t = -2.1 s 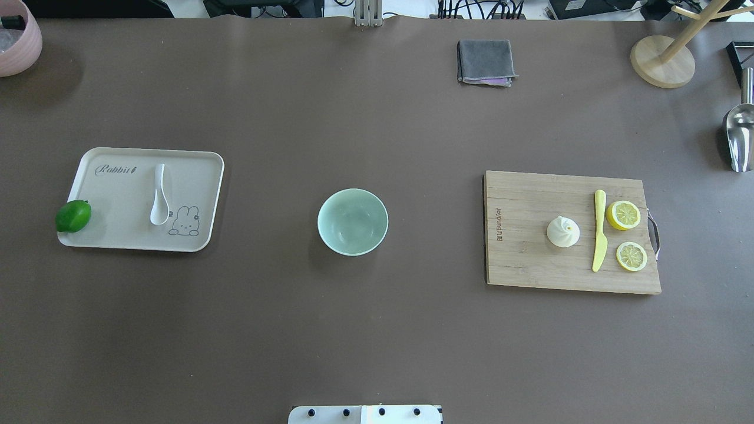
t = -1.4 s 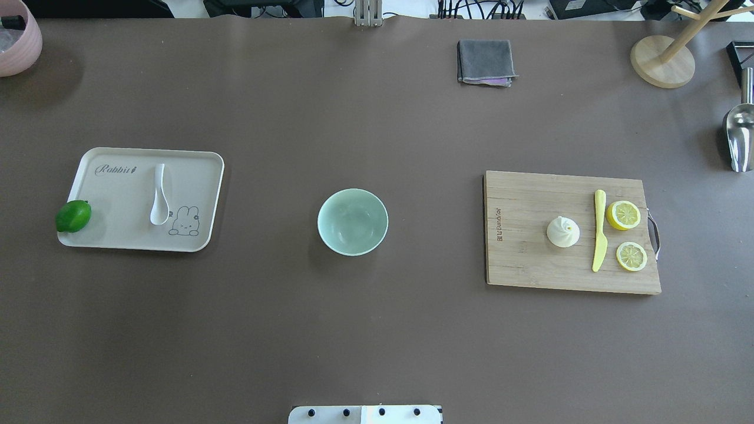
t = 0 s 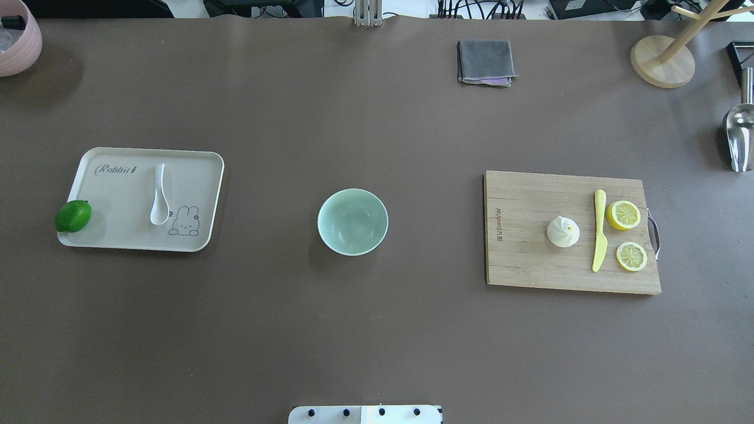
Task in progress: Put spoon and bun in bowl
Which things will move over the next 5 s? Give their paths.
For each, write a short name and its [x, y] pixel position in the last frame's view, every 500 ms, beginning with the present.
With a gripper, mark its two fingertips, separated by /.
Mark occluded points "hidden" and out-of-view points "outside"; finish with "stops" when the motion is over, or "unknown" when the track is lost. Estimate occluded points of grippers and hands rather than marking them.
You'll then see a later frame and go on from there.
white ceramic spoon: [160, 196] [160, 196] [160, 196] [160, 196] [160, 196] [160, 196] [160, 196] [159, 196] [157, 198] [163, 178] [211, 139]
robot's left gripper: outside outside [30, 113]/[78, 117] [98, 139]/[144, 140] [130, 162]/[173, 162] [139, 175]/[180, 176] [141, 178]/[176, 179] [146, 181]/[171, 182] [155, 182]/[166, 183] [161, 167]/[169, 167] [209, 121]/[216, 120]
robot's right gripper: outside outside outside outside [723, 142]/outside [698, 144]/[735, 135] [691, 144]/[728, 135] [684, 145]/[721, 136] [671, 145]/[708, 135] [644, 142]/[682, 134] [591, 154]/[631, 149]

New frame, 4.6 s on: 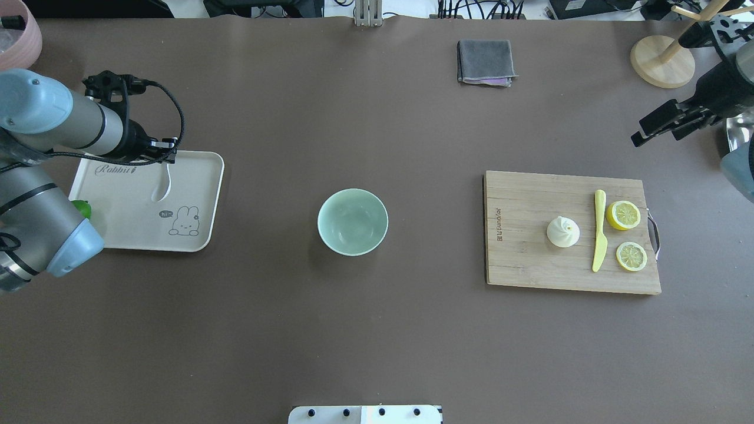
white ceramic spoon: [164, 174] [220, 138] [267, 142] [277, 147] [293, 159] [317, 181] [340, 203] [350, 212] stops
white steamed bun: [563, 232] [563, 232] [563, 232] [561, 231] [558, 225] [553, 210] [549, 196] [524, 190] [486, 190] [424, 203] [379, 212]
robot's left gripper: [166, 159]/[173, 159] [220, 118]/[228, 116] [262, 123]/[270, 120] [274, 129]/[282, 127] [285, 137]/[293, 134] [326, 178]/[334, 175] [340, 196]/[347, 194] [340, 191]/[348, 189] [296, 162]/[337, 150] [184, 119]/[231, 124] [94, 102]/[145, 110]
robot's right gripper: [634, 142]/[672, 136] [583, 159]/[623, 155] [553, 203]/[595, 202] [543, 232]/[580, 231] [555, 223]/[564, 223] [551, 198]/[560, 199] [544, 190]/[551, 191] [536, 186]/[543, 186] [487, 188]/[494, 189] [420, 203]/[427, 204] [370, 205]/[377, 205]

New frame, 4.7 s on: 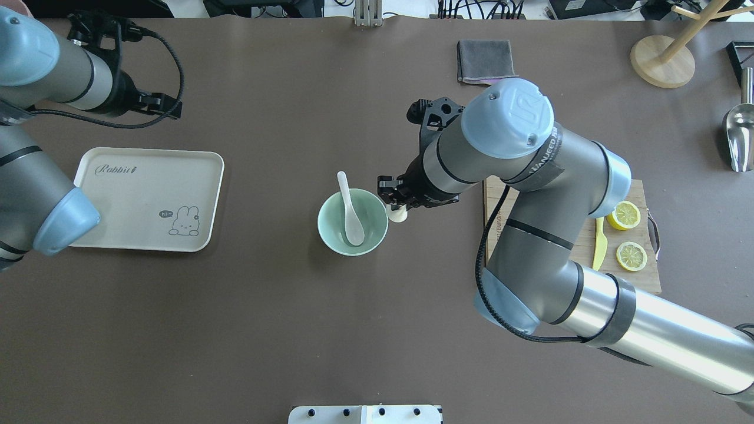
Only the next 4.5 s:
white steamed bun: [398, 207] [362, 216] [361, 220] [363, 225] stops
robot's left gripper: [130, 106]/[179, 115] [74, 102]/[125, 110] [51, 107]/[103, 112] [35, 120]/[87, 125] [17, 126]/[69, 137] outside/[10, 148] outside outside outside outside
robot's right gripper: [396, 205]/[404, 206] [357, 212]/[364, 212] [347, 217]/[366, 219] [335, 205]/[383, 210] [399, 187]/[447, 189] [562, 148]/[609, 146] [753, 141]/outside outside outside outside

